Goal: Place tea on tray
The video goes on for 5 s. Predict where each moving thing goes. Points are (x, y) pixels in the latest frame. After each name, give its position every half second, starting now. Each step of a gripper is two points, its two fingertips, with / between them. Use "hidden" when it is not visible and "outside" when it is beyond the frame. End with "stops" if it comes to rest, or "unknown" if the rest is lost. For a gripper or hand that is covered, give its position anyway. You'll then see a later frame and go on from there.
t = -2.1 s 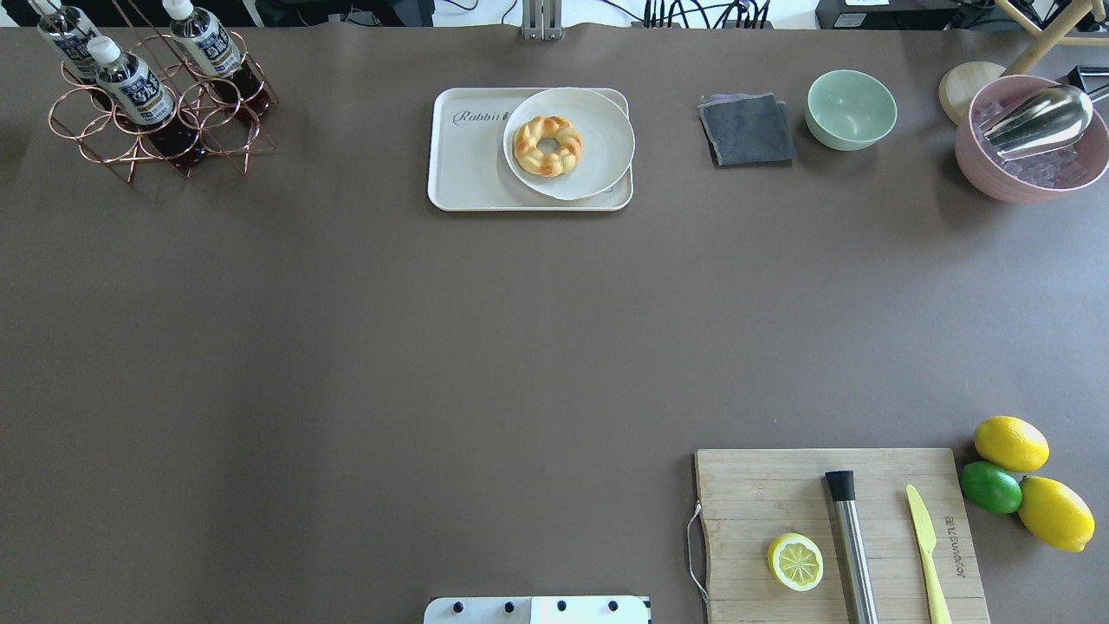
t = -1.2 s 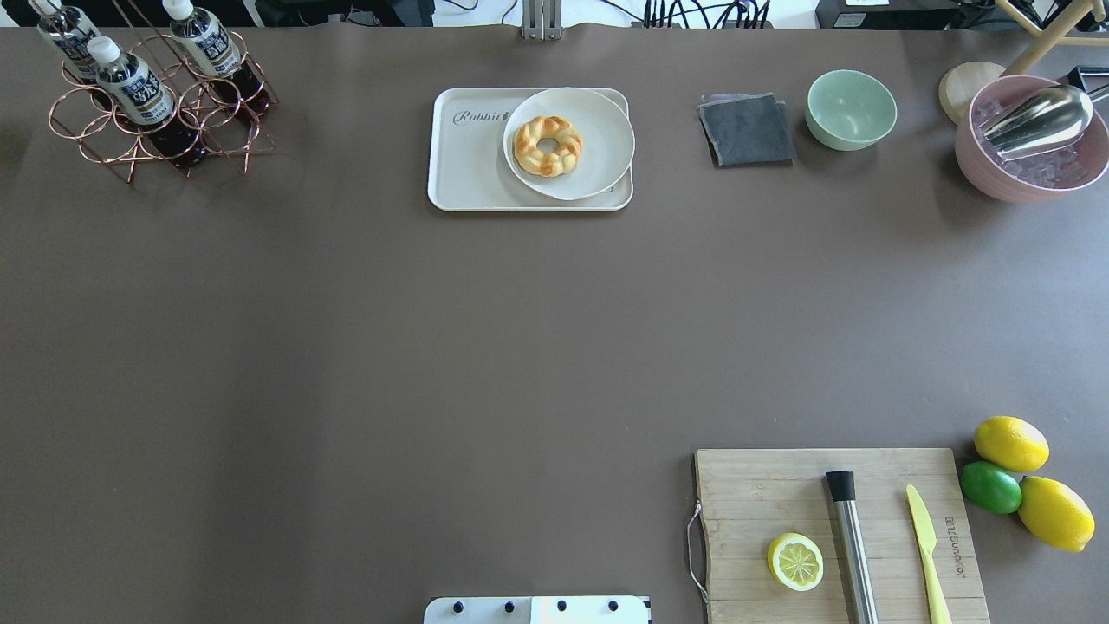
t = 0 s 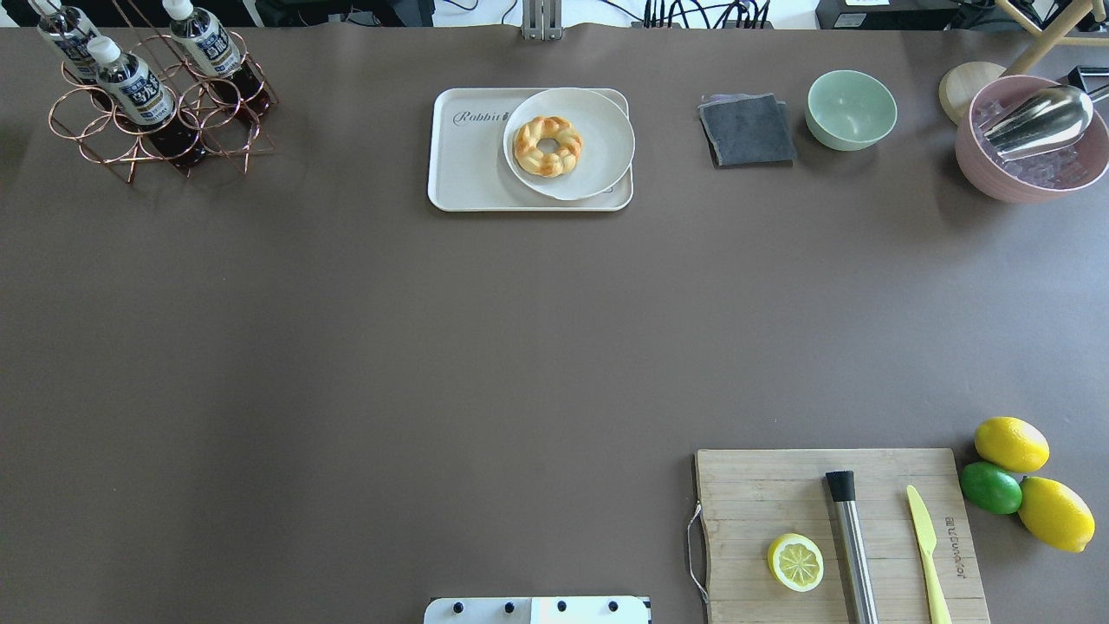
robot's left gripper: outside outside outside (4, 73)/(81, 81) (44, 56)/(117, 63) (72, 68)/(135, 75) (88, 64)/(145, 72) (76, 53)/(133, 62) (85, 43)/(138, 52) (93, 45)/(141, 53) (94, 53)/(136, 60)

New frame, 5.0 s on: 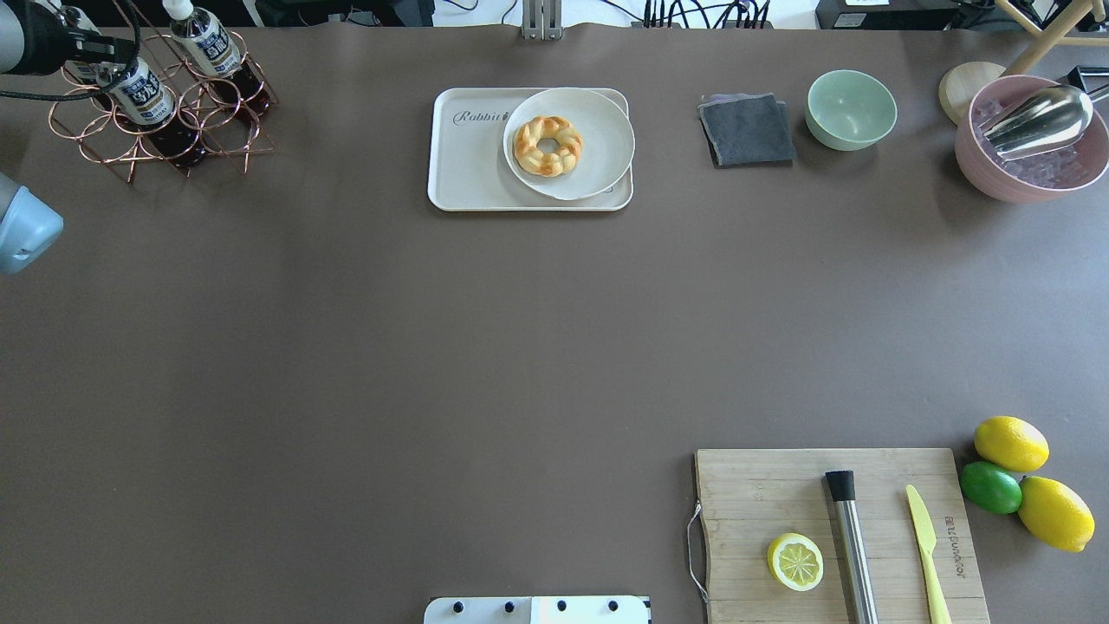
tea bottle with white cap: (149, 106) (154, 102) (124, 44) (120, 10) (162, 32) hidden hidden hidden hidden hidden hidden
tea bottle with white cap: (85, 57) (88, 59) (88, 72) (92, 81) stops
robot's left gripper: (94, 52)/(136, 60) (106, 50)/(131, 53) outside outside outside (360, 157)/(393, 154) (464, 251)/(495, 248) (508, 300)/(537, 296) (508, 308)/(537, 304) (494, 311)/(542, 305) (474, 304)/(557, 297)

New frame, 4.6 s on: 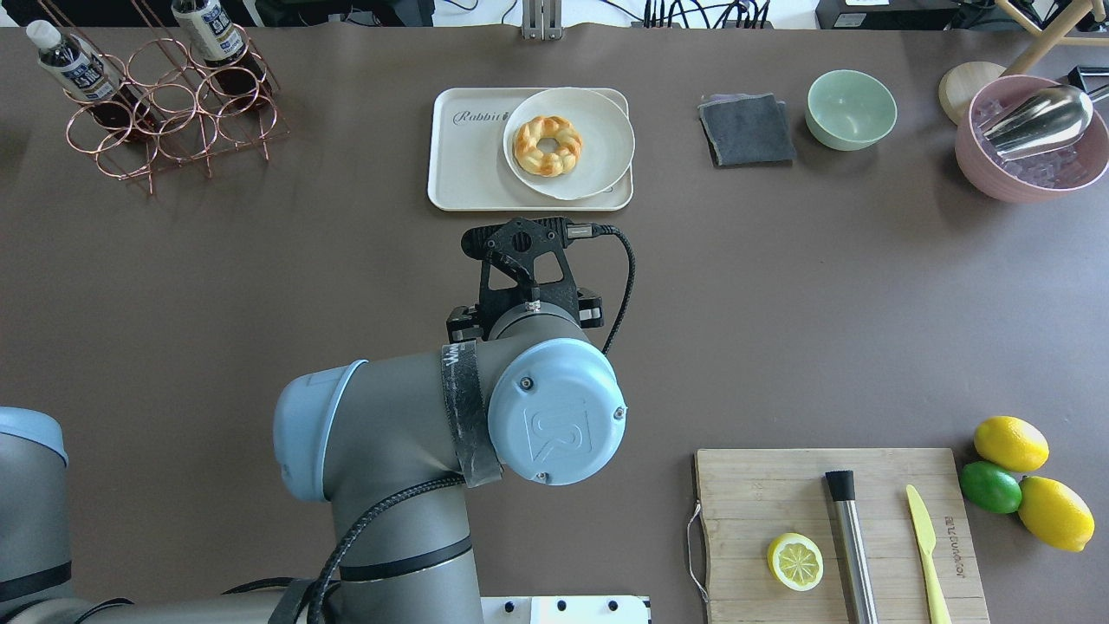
robot's left gripper: (493, 311)/(541, 305) (462, 299)/(546, 295) (338, 220)/(424, 234) (163, 161)/(242, 183) outside/(47, 190) outside outside outside outside outside outside
robot's right gripper: outside outside (1081, 210)/outside (888, 200)/(957, 199) (667, 289)/(744, 302) (517, 368)/(607, 379) (485, 348)/(568, 348) (481, 325)/(552, 319) (491, 327)/(553, 321) (511, 325)/(539, 322) (517, 283)/(545, 280)

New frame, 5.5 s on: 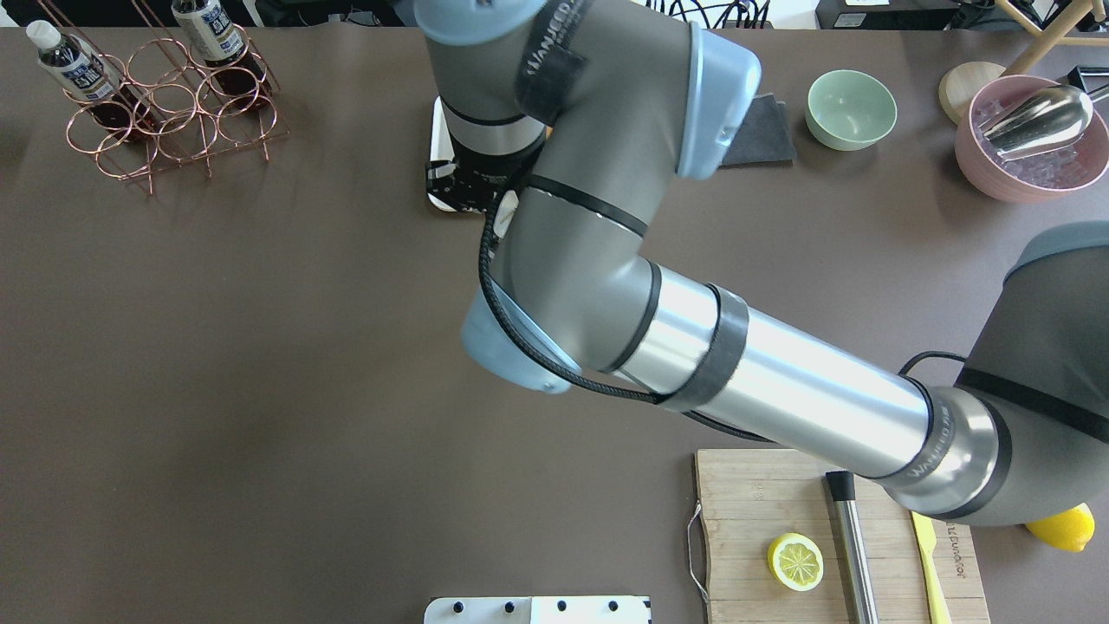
tea bottle with white cap: (504, 225) hidden (457, 113) (463, 107) stops
robot's right gripper: (461, 166)/(490, 164) (429, 85)/(456, 82) (429, 57)/(454, 55) (440, 56)/(464, 54) (436, 60)/(460, 58) (437, 67)/(461, 65) (441, 66)/(464, 64) (436, 68)/(468, 65) (416, 63)/(473, 57) (453, 44)/(525, 36) (601, 82)/(673, 70)

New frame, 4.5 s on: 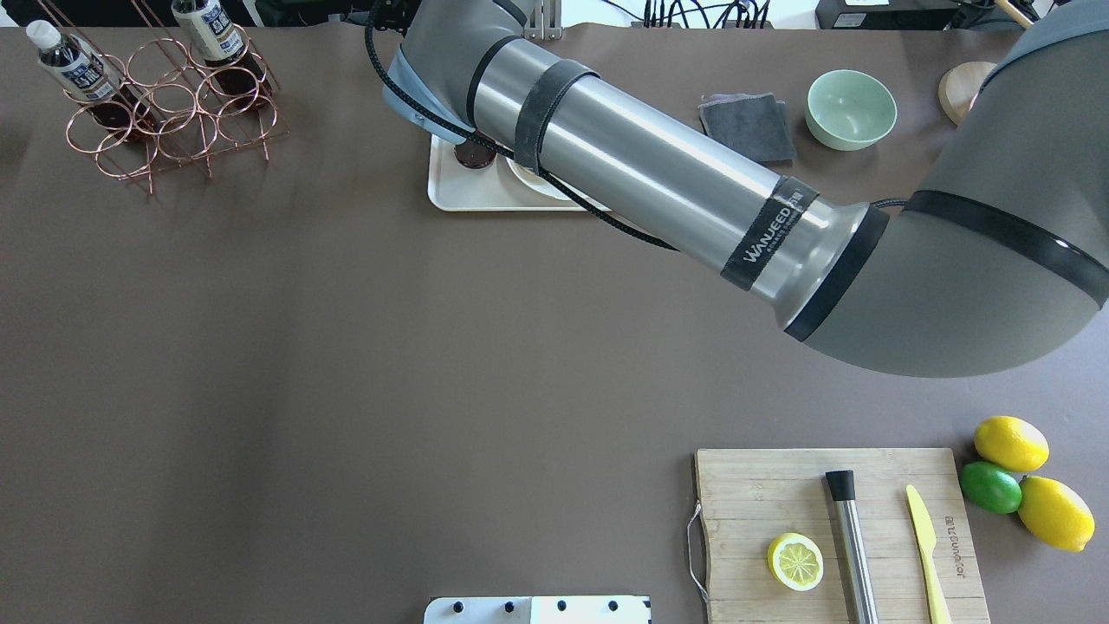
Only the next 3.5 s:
robot's right gripper: (444, 44)/(517, 36) (585, 75)/(658, 64) (869, 153)/(937, 134) outside outside outside outside outside

